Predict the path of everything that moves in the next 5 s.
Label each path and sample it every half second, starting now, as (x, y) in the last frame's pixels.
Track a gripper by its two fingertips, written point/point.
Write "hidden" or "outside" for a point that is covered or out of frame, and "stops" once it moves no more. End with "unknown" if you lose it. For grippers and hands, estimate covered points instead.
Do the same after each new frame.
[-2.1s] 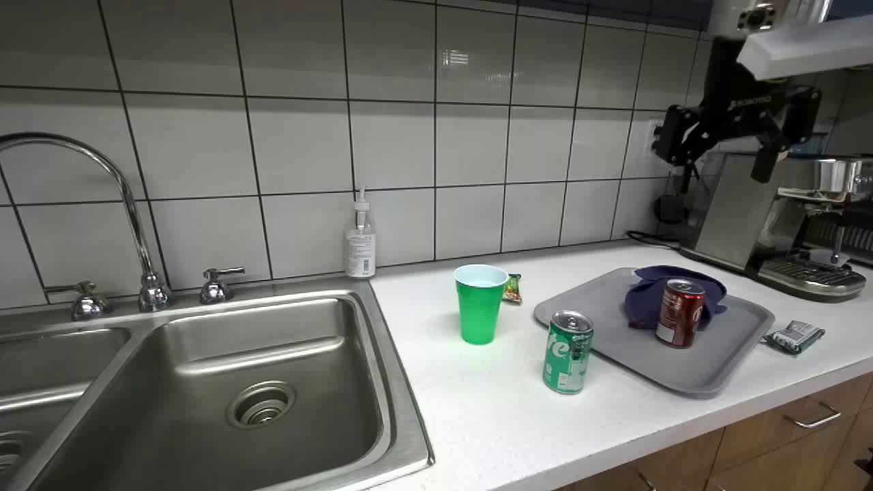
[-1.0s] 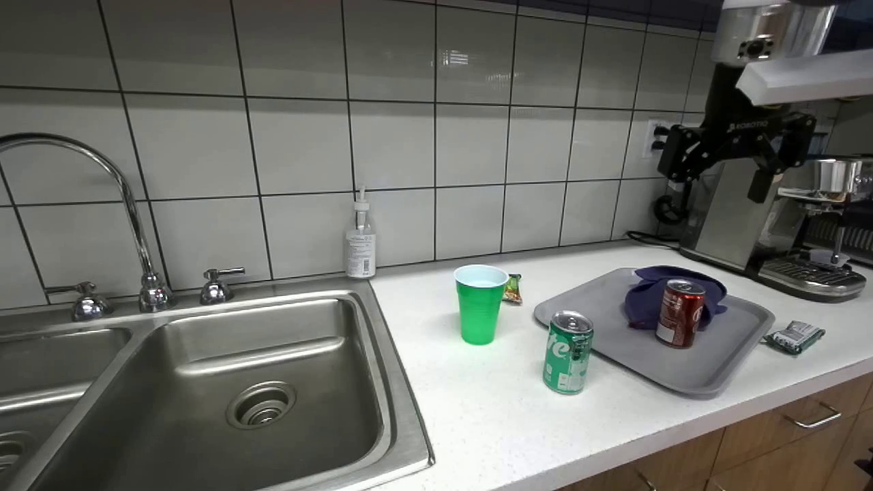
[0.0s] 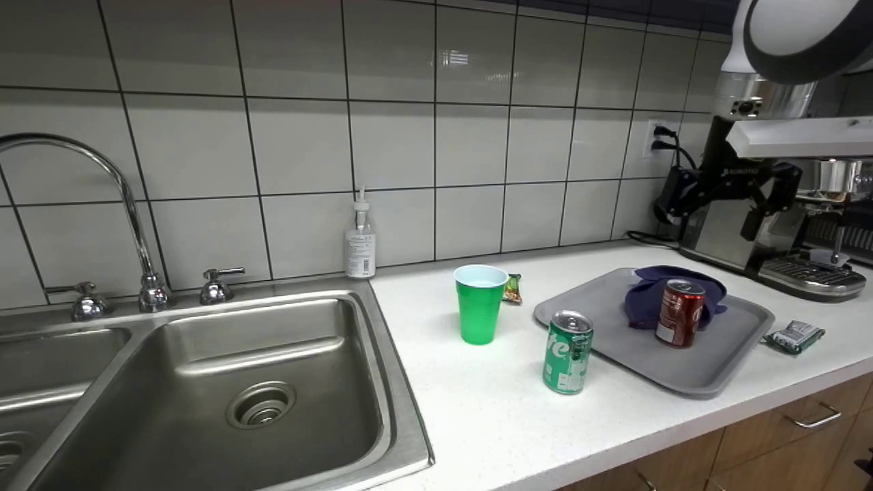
red soda can: (679, 314) (679, 314) (679, 314) (679, 314) (679, 314) (679, 314) (679, 314) (677, 310) (674, 298) (672, 282) (668, 281)
gripper: (742, 236)/(679, 239) (738, 251)/(676, 252) (740, 269)/(679, 269) (740, 283)/(680, 283) (729, 294)/(671, 295) (712, 298)/(656, 299) (703, 301)/(656, 301) (696, 301)/(659, 301) (692, 286)/(656, 286) (690, 273)/(655, 273) (687, 271)/(652, 271)

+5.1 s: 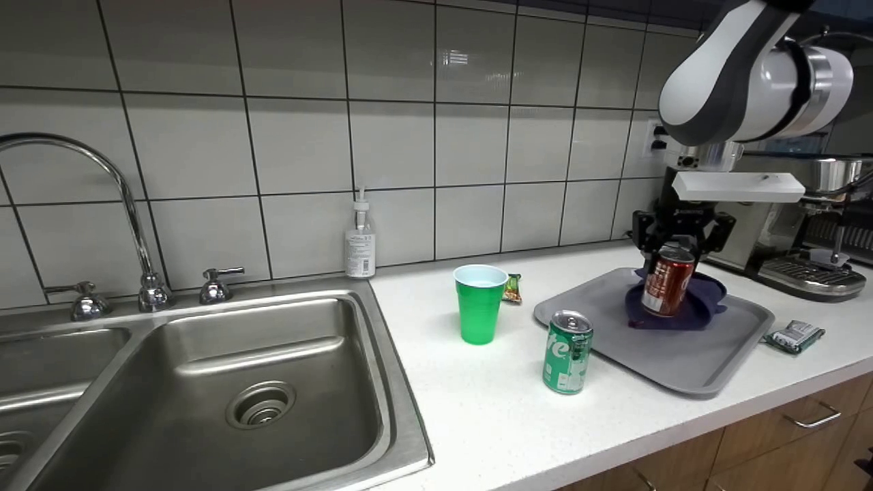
red soda can: (667, 281) (660, 296) (652, 311) (647, 327) (648, 343) (649, 355) (648, 360) (646, 365) stops
gripper: (686, 272)/(651, 272) (676, 280)/(641, 281) (666, 294)/(630, 297) (661, 310)/(627, 315) (662, 323)/(628, 331) (663, 336)/(629, 344) (660, 340)/(627, 350) (656, 343)/(625, 355) (658, 345)/(626, 360) (664, 335)/(621, 354) (662, 327)/(618, 345)

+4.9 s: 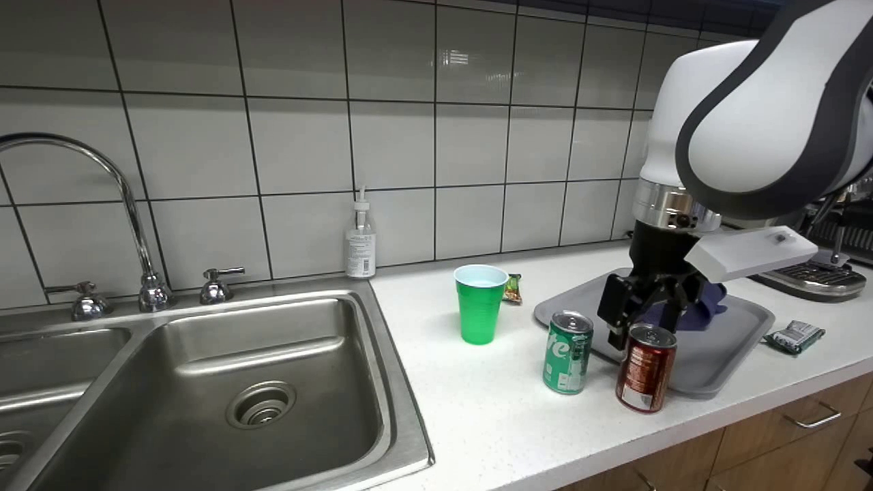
gripper: (662, 329)/(619, 346) (659, 314)/(615, 329) (668, 300)/(622, 312) (687, 283)/(639, 291) (705, 274)/(656, 280) (725, 272)/(674, 277) (736, 278)/(683, 282) (738, 283)/(685, 286) (730, 289)/(677, 292) (724, 294)/(675, 296) (710, 299)/(690, 300)

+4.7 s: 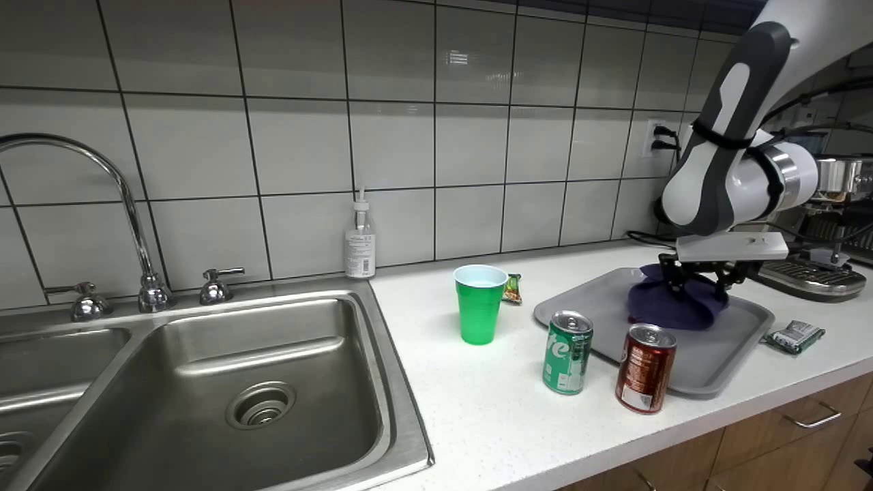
dark purple cloth: (677, 299) (679, 299) (681, 294) (686, 286) (711, 281) (722, 275) (733, 269) (740, 265) (753, 263) (759, 265) (764, 268)
gripper: (718, 297)/(681, 299) (702, 299)/(696, 300) (701, 289)/(698, 289) (714, 267)/(712, 267) (733, 252)/(730, 252) (745, 240)/(743, 240) (752, 233)/(749, 233) (758, 227)/(756, 227) (768, 225)/(765, 225) (775, 224)/(773, 224) (777, 232)/(775, 232)

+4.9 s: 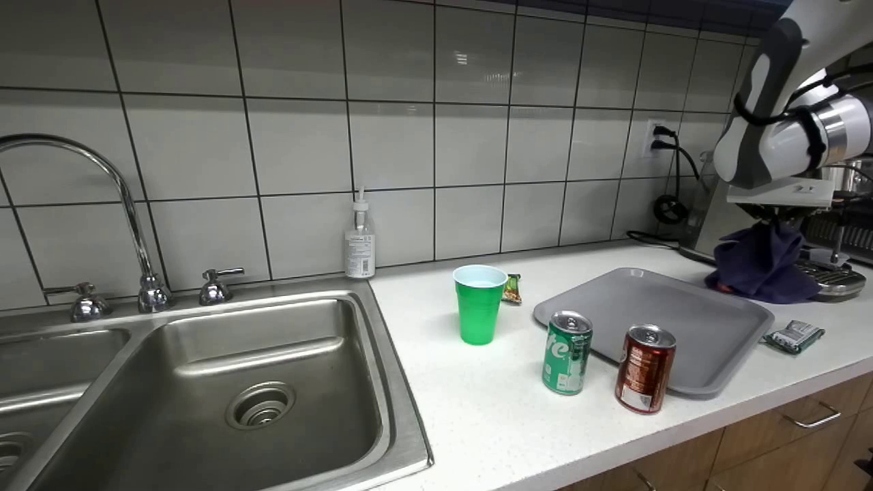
dark purple cloth: (764, 267) (762, 276) (760, 285) stops
gripper: (777, 231)/(775, 231) (783, 239)/(771, 239) (797, 237)/(753, 236) (786, 234)/(732, 233) (782, 239)/(727, 238) (804, 248)/(743, 246) (833, 270)/(766, 266) (857, 294)/(783, 289) (868, 309)/(793, 304) (865, 320)/(790, 315) (856, 325)/(784, 319)

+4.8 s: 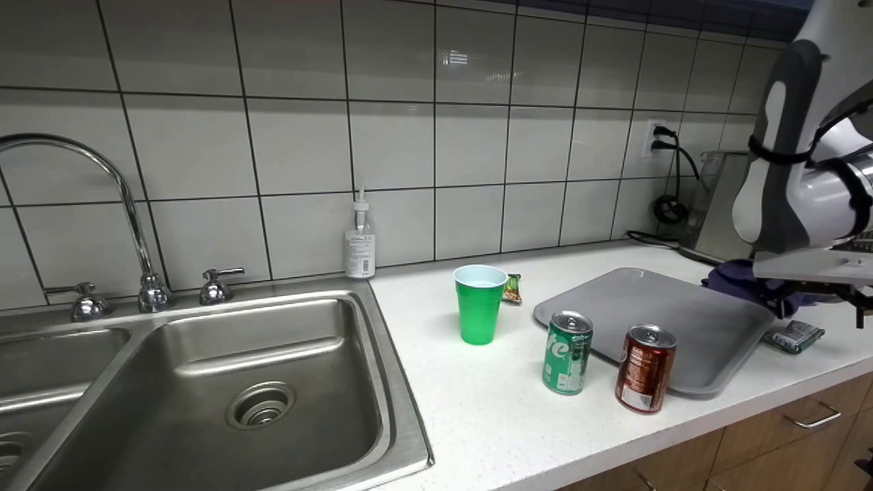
green and silver snack packet: (794, 337) (794, 337) (794, 337) (794, 337) (794, 337) (793, 337) (792, 335) (796, 327) (795, 316) (771, 313) (748, 311)
gripper: (858, 322)/(785, 317) (857, 328)/(785, 322) (859, 330)/(788, 324) (848, 333)/(779, 326) (844, 338)/(775, 329) (820, 337)/(776, 330) (812, 336)/(783, 331) (819, 327)/(789, 322) (813, 315)/(783, 311) (785, 310)/(757, 307) (761, 310)/(735, 308)

